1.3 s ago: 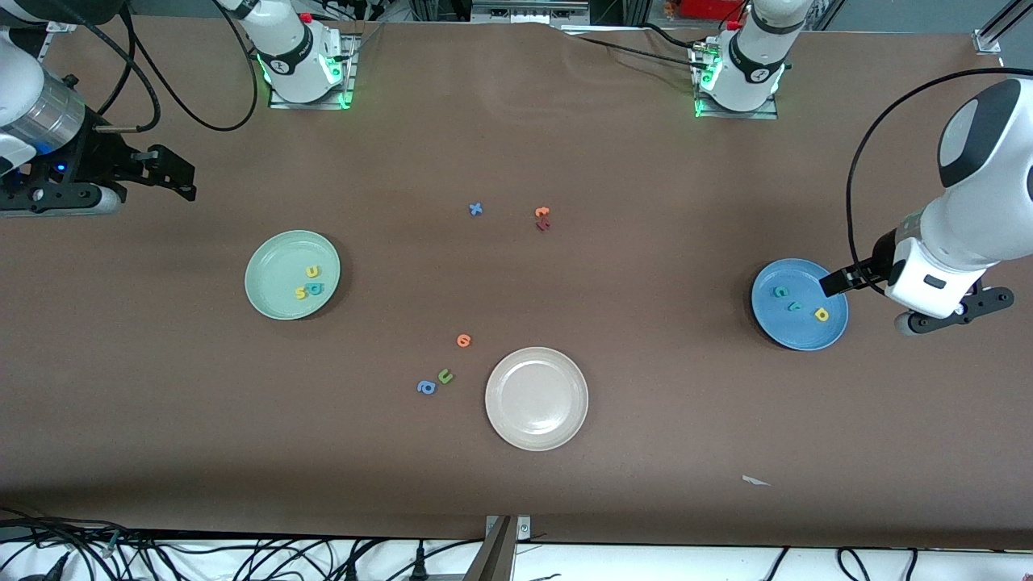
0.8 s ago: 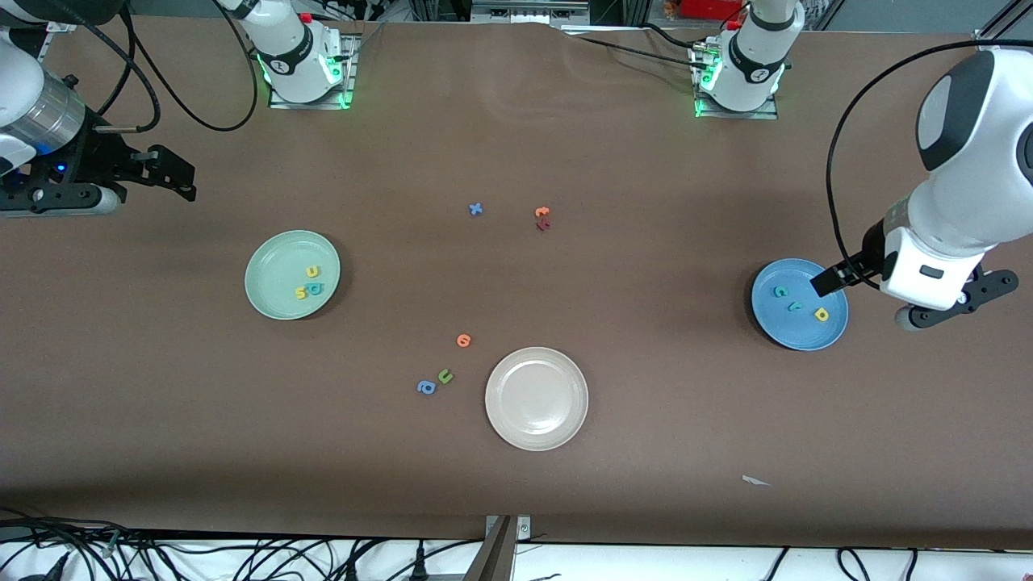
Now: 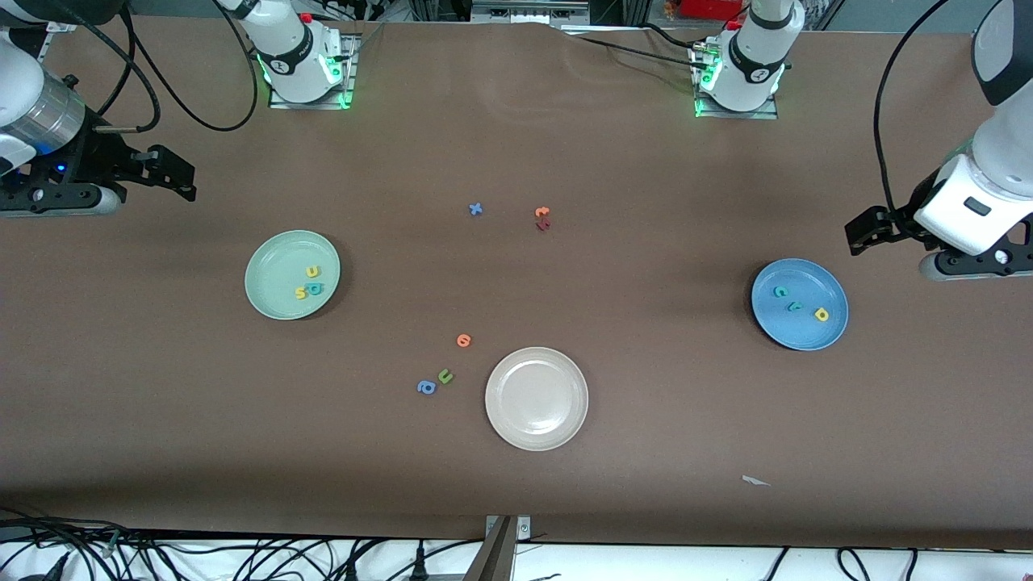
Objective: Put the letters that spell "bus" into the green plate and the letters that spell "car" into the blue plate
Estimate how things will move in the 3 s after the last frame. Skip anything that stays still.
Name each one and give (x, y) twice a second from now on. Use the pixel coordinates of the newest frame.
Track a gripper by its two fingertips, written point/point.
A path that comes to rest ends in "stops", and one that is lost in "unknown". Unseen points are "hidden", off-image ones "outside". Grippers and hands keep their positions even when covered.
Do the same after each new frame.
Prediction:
robot's left gripper: (855, 248)/(922, 243) (879, 247)/(950, 243) (887, 248)/(958, 243) stops

